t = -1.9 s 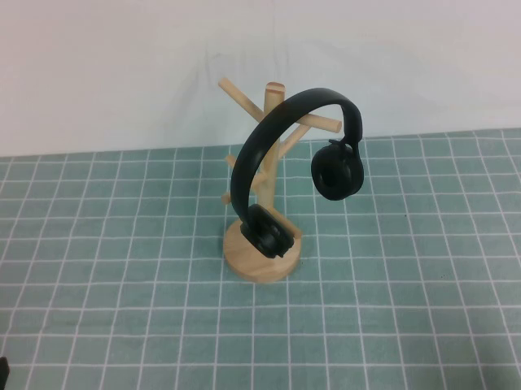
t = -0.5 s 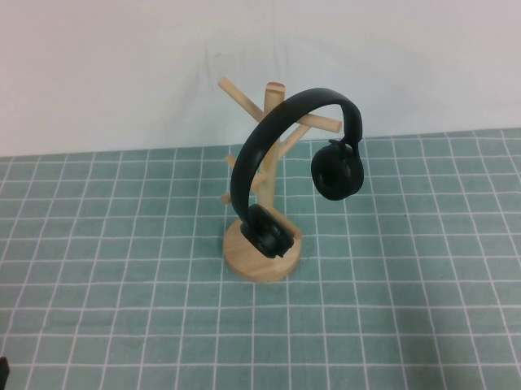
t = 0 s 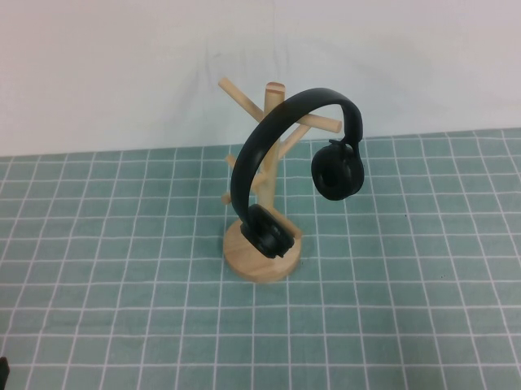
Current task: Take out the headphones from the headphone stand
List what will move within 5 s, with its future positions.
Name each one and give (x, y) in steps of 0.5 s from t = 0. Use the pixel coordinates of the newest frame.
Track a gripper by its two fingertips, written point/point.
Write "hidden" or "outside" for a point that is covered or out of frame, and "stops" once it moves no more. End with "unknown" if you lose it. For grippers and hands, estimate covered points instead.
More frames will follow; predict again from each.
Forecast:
robot's right gripper: outside outside outside outside outside outside outside (506, 182)/(507, 182) (351, 184)/(366, 191) (235, 163)/(259, 164) (192, 134)/(218, 135)

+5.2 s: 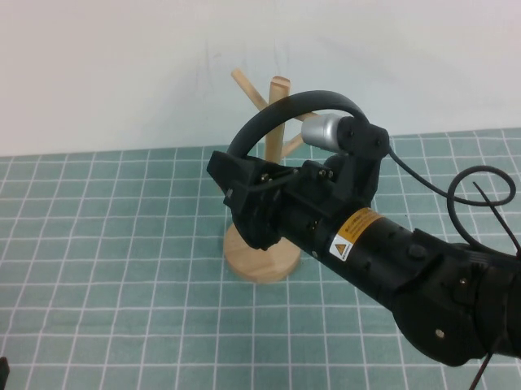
black headphones: (298, 167) (294, 171) (294, 171) (311, 162) (385, 160) (465, 265) (452, 317) (450, 322) stops
robot's right gripper: (188, 123)/(214, 127) (212, 121)/(238, 128) (221, 101)/(237, 107) (232, 67)/(232, 67) (310, 87)/(310, 87) (381, 209)/(381, 209) (378, 264)/(380, 266) (377, 199)/(394, 204) outside outside outside

